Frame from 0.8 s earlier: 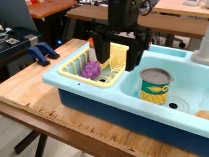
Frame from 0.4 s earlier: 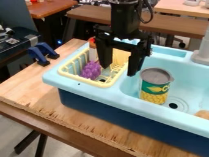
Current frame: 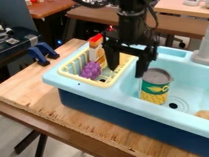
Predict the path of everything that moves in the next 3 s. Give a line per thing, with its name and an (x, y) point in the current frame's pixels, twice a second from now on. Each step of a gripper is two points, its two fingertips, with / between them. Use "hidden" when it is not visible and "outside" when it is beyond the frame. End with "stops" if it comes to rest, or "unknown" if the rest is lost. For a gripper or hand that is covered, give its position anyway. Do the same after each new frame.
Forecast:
green and yellow corn can: (155, 86) (155, 86) (155, 86) (155, 86) (169, 88) (188, 91) (201, 96)
black robot gripper: (113, 70)/(138, 78) (126, 70)/(151, 76) (134, 71)/(158, 78) (134, 76)/(158, 83) (150, 80)/(175, 85) (171, 85)/(197, 89) (185, 93)/(208, 96)

